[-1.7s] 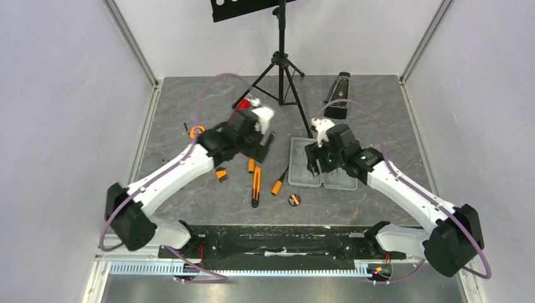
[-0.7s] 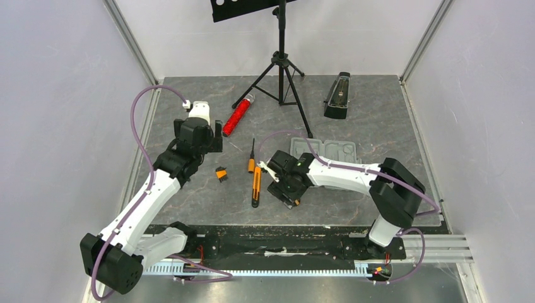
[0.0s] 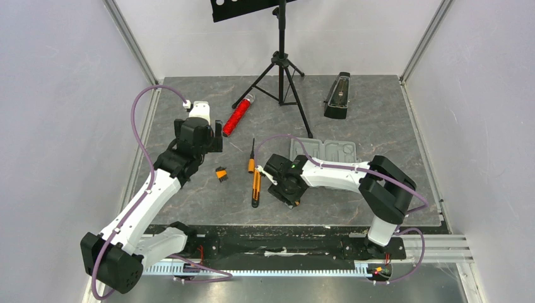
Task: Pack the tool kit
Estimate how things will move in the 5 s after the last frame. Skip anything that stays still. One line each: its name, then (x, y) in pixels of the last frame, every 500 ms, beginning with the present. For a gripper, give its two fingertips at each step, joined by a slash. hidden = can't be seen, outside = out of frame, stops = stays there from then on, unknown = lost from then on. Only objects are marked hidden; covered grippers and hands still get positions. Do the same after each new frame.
black and orange tape roll: (294, 200) (292, 194) (311, 173) (340, 146) (346, 146) (347, 147) stops
robot's right gripper: (290, 205)/(298, 195) (288, 200)/(294, 192) (312, 164)/(321, 158) (337, 148)/(347, 145) (343, 146)/(352, 144) (344, 148)/(354, 146) (344, 149)/(354, 146) (346, 150)/(357, 148) (347, 150)/(358, 147) (347, 141)/(355, 140) (347, 140)/(353, 139)

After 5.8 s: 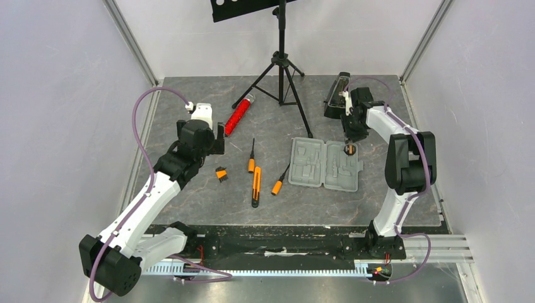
robot's left gripper: (194, 137)/(218, 139) (212, 139)/(235, 142) (228, 143)/(250, 147) (221, 140)/(244, 144) (218, 139)/(241, 143) stops
robot's right gripper: (347, 141)/(353, 141) (346, 150)/(352, 149) (346, 149)/(353, 148) (347, 146)/(355, 145) (347, 147)/(355, 147) (347, 149)/(355, 148) (348, 151)/(355, 150) (346, 147)/(355, 147) (352, 149)/(355, 149) (353, 152)/(353, 152) (354, 153)/(354, 153)

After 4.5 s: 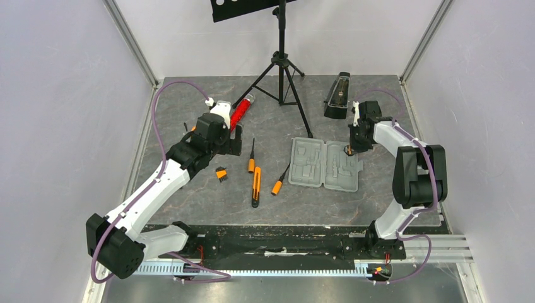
orange utility knife: (256, 187) (256, 187) (256, 187) (256, 187) (256, 187) (256, 187) (256, 187) (256, 187) (255, 187) (254, 186) (258, 175)
robot's left gripper: (216, 138)/(239, 142) (216, 138)/(239, 142) (216, 139)/(239, 142) (215, 138)/(238, 142) (215, 138)/(238, 142) (219, 140)/(242, 144) (232, 159)/(254, 161) (240, 171)/(261, 173) (243, 181)/(260, 186) (249, 189)/(255, 192) (253, 175)/(257, 177)
robot's right gripper: (353, 152)/(353, 152) (354, 154)/(354, 154) (353, 152)/(353, 152) (345, 141)/(345, 141) (345, 147)/(345, 147) (321, 144)/(325, 143) (301, 170)/(312, 166) (298, 172)/(309, 167) (299, 171)/(311, 165) (301, 167)/(314, 162) (307, 164)/(321, 158)

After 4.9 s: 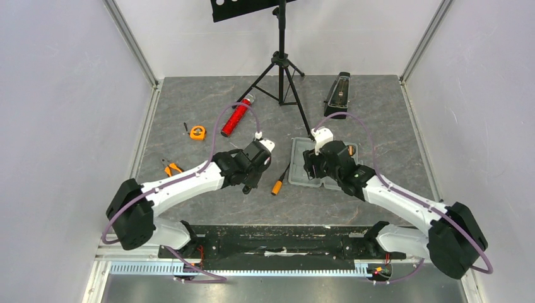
orange utility knife: (255, 177) (278, 160) (287, 169) (290, 175) (291, 178) (296, 172) (323, 162) (332, 163) (330, 165) stops
robot's left gripper: (251, 177)/(256, 180) (269, 163)/(273, 167) (275, 168)/(276, 173) (278, 173)/(278, 178) (278, 175)/(278, 180) (275, 165)/(275, 182) (267, 142)/(280, 156) (274, 154)/(289, 162) (278, 156)/(293, 164) (279, 157)/(293, 163) (281, 159)/(294, 164)
robot's right gripper: (305, 166)/(318, 160) (317, 158)/(332, 151) (304, 165)/(314, 150) (301, 180)/(305, 163) (296, 180)/(297, 172) (299, 175)/(300, 170) (331, 164)/(336, 162) (337, 172)/(341, 172) (325, 173)/(334, 173) (332, 162)/(335, 161) (329, 161)/(329, 161)

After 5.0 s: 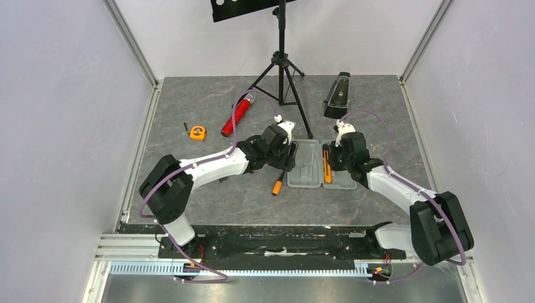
robot's left gripper: (281, 159)/(294, 164) (284, 160)/(296, 165) (285, 162)/(296, 166) (278, 157)/(290, 159) (268, 159)/(282, 162) stops

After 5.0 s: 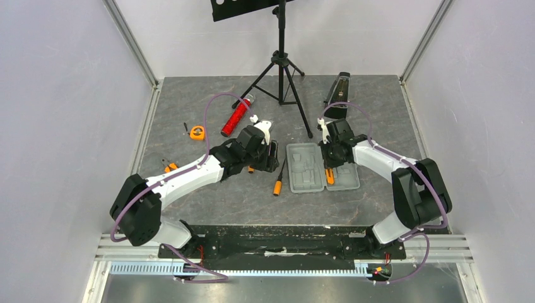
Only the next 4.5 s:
orange-handled screwdriver: (279, 180) (279, 180) (279, 180) (279, 180) (274, 178) hidden (313, 150) (314, 157) (315, 165) (316, 167)
robot's left gripper: (265, 161)/(278, 164) (265, 161)/(278, 164) (267, 167)/(280, 172) (271, 183)/(282, 190) (270, 186)/(274, 189) (268, 176)/(272, 178) (307, 166)/(311, 166) (315, 166)/(319, 164) (317, 175)/(321, 173) (312, 176)/(320, 170)
robot's right gripper: (326, 167)/(328, 167) (324, 164)/(327, 164) (324, 149)/(334, 146) (333, 147)/(350, 144) (334, 147)/(351, 145) (333, 151)/(350, 148) (333, 148)/(350, 146) (328, 148)/(345, 146) (323, 153)/(339, 150) (322, 154)/(336, 152)

